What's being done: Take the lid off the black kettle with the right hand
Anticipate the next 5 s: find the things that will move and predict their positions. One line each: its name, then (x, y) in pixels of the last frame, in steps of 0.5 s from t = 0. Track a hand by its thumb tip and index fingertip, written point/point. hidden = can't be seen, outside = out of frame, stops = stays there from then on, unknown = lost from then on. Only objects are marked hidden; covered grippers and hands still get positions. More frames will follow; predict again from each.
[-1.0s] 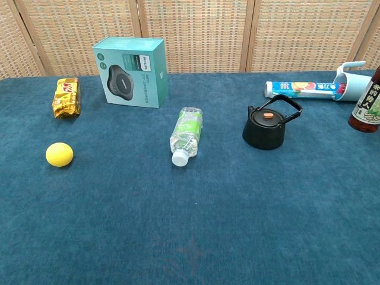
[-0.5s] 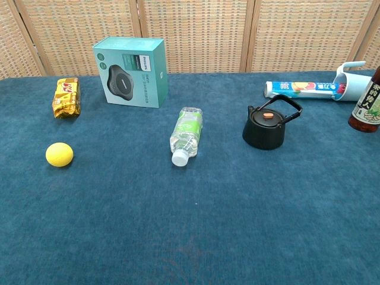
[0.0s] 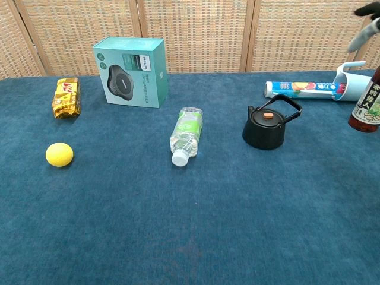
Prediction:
black kettle lid with orange knob: (267, 118) (267, 118) (267, 118) (267, 118) (267, 118) (267, 118) (267, 118) (261, 108) (269, 140) (287, 172) (277, 175)
five-fingered robot hand: (379, 74)/(350, 50) (291, 91)/(282, 76) (268, 103)/(262, 93) (267, 113)/(265, 105) (265, 115)/(263, 108) (264, 117)/(261, 112) (265, 116)/(263, 113) (260, 106)/(258, 101) (271, 139)/(264, 134) (289, 172)/(283, 166) (322, 165)/(278, 115)

